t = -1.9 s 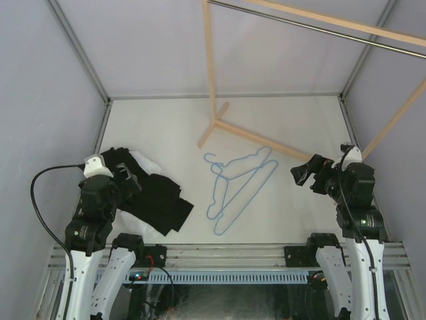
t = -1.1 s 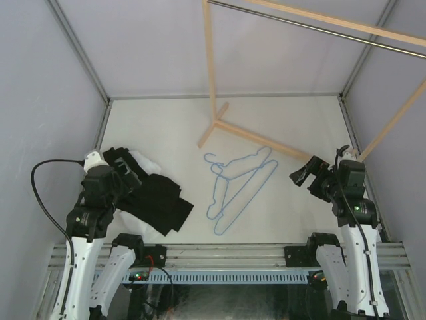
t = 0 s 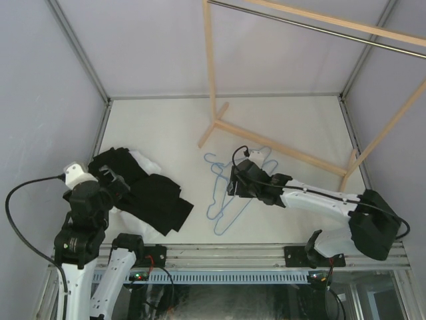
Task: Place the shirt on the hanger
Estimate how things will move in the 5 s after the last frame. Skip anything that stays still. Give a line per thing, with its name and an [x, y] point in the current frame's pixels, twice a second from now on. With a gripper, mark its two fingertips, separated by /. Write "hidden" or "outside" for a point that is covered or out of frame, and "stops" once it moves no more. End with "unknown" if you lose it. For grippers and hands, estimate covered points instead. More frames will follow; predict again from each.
light blue wire hanger: [241, 189] [241, 190] [244, 191] [244, 191] [244, 191] [240, 190] [229, 185] [219, 179] [228, 179] [236, 176] [234, 182]
light blue wire hanger: [234, 176] [234, 176] [236, 178] [236, 178] [236, 178] [230, 178] [225, 180] stops
robot's left gripper: [97, 193]/[120, 177] [94, 195]/[116, 178] [93, 195]/[115, 178] [94, 195]/[116, 178] [94, 195]/[116, 178] [94, 195]/[116, 178] [94, 195]/[116, 177] [95, 193]/[117, 177] [126, 168]/[147, 163] [172, 151]/[191, 159] [184, 141]/[202, 147]
robot's right gripper: [229, 189]/[243, 190] [215, 190]/[225, 192] [218, 191]/[228, 192] [224, 186]/[233, 187] [227, 193]/[233, 194] [228, 195]/[229, 195] [216, 194]/[217, 194] [212, 179]/[213, 179] [224, 181]/[225, 181] [233, 180]/[233, 180] [228, 185]/[229, 185]

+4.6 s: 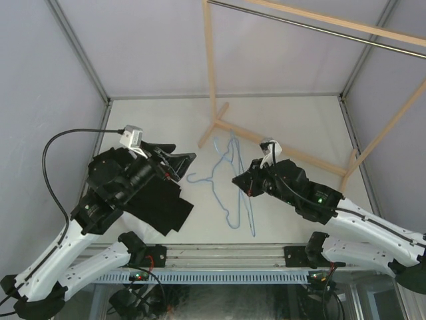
light blue wire hanger: [238, 175] [232, 185] [237, 178] [223, 193] [218, 197] [221, 200] [223, 198] [224, 199] [235, 175] [272, 138] [287, 118]
robot's left gripper: [176, 146]/[194, 154] [187, 144]/[206, 149] [151, 142]/[173, 160] [190, 157]/[201, 183] [206, 173]/[208, 180] [204, 176]/[204, 176] [203, 177]/[203, 177] [203, 178]/[203, 178] [193, 164]/[201, 193] [178, 173]/[198, 188] [155, 174]/[180, 179]
robot's right gripper: [234, 179]/[235, 179] [226, 189]/[226, 189] [240, 181]/[240, 180] [227, 199]/[227, 198] [219, 203]/[219, 202] [221, 196]/[227, 190] [238, 195]/[240, 192] [235, 197]/[236, 196] [249, 184]/[250, 184] [280, 151]/[281, 151] [296, 134]/[297, 134]

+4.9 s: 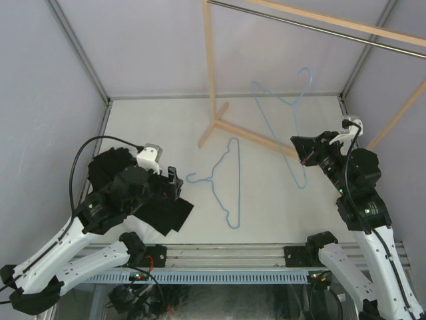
light blue wire hanger: [286, 121] [295, 96] [301, 86] [309, 82] [321, 83] [325, 80] [328, 81] [330, 82] [329, 89] [328, 86] [325, 82]
robot's left gripper: [158, 175]/[182, 181] [143, 171]/[169, 175] [130, 176]/[156, 177] [132, 176]/[158, 176] stops
robot's right gripper: [294, 137]/[294, 137] [304, 120]/[305, 120] [312, 109]/[312, 109] [317, 104]/[317, 104] [321, 98]/[321, 98] [320, 96]/[320, 96] [321, 95]/[321, 95] [321, 98]/[325, 102] [330, 116]/[345, 121] [327, 147]/[348, 149] [300, 184]/[319, 167]

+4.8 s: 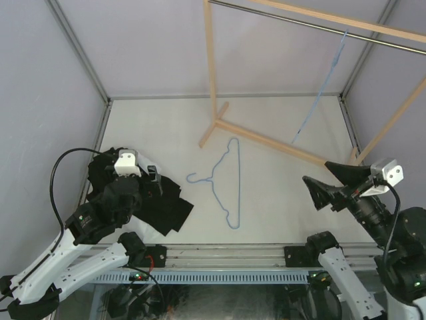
robot's left gripper: [133, 175]/[159, 175] [132, 181]/[157, 176] [125, 191]/[148, 179] [125, 196]/[146, 183] [118, 184]/[142, 174] [118, 182]/[142, 173] [118, 181]/[142, 172] [118, 180]/[142, 171] [120, 181]/[143, 172] [156, 177]/[173, 171] [178, 176]/[191, 169]
robot's right gripper: [305, 173]/[326, 161] [288, 184]/[307, 167] [249, 191]/[267, 177] [230, 202]/[250, 193] [225, 197]/[235, 194] [209, 191]/[218, 188] [212, 191]/[220, 189] [215, 190]/[218, 190] [217, 191]/[218, 191] [221, 193]/[221, 193] [217, 197]/[218, 197]

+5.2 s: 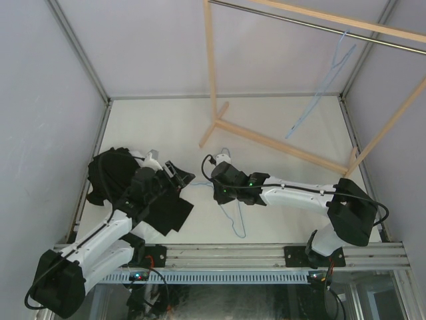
light blue wire hanger: [224, 190] [218, 187] [213, 185] [207, 182] [207, 181] [210, 181] [220, 177] [246, 154] [273, 103] [273, 78] [276, 66]
robot's left gripper: [184, 181]/[193, 175] [193, 176]/[193, 176] [188, 176]/[188, 176] [175, 174]/[175, 174] [175, 173]/[175, 173] [175, 175]/[178, 172] [161, 177]/[175, 165] [154, 184]/[170, 175] [153, 188]/[171, 179] [153, 192]/[171, 182] [156, 195]/[174, 187]
robot's right gripper: [215, 197]/[216, 197] [217, 195]/[218, 195] [211, 197]/[219, 193] [207, 204]/[215, 198] [206, 205]/[214, 199] [209, 199]/[209, 198] [222, 192]/[222, 192] [238, 175]/[239, 174] [264, 119]/[265, 119] [269, 89]/[269, 89] [269, 74]/[269, 74]

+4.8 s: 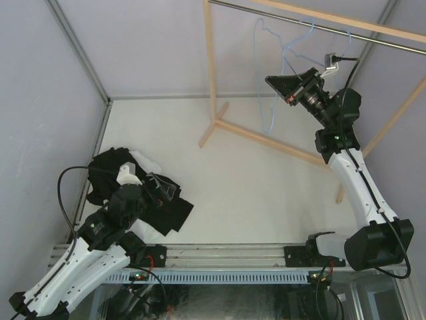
black shirt: [141, 189] [141, 189] [141, 189] [141, 189] [141, 189] [142, 189] [142, 190] [169, 187] [180, 194] stops
white shirt: [133, 197] [133, 197] [133, 197] [133, 197] [133, 197] [133, 197] [134, 197] [148, 202] stops
robot's left gripper: [156, 195]/[174, 186] [156, 196]/[174, 187] [151, 199]/[170, 189] [136, 201]/[156, 188] [129, 198]/[146, 182] [134, 195]/[136, 194] [138, 165]/[138, 165] [216, 161]/[216, 161] [200, 168]/[219, 169] [153, 172]/[174, 163] [154, 180]/[174, 171]
robot's right gripper: [269, 76]/[269, 77] [271, 70]/[271, 70] [272, 79]/[277, 85] [288, 107]/[304, 110] [293, 138]/[311, 136] [293, 159]/[310, 156] [293, 164]/[311, 163] [313, 165]/[331, 169] [309, 173]/[326, 178] [294, 177]/[310, 180] [290, 179]/[305, 183]

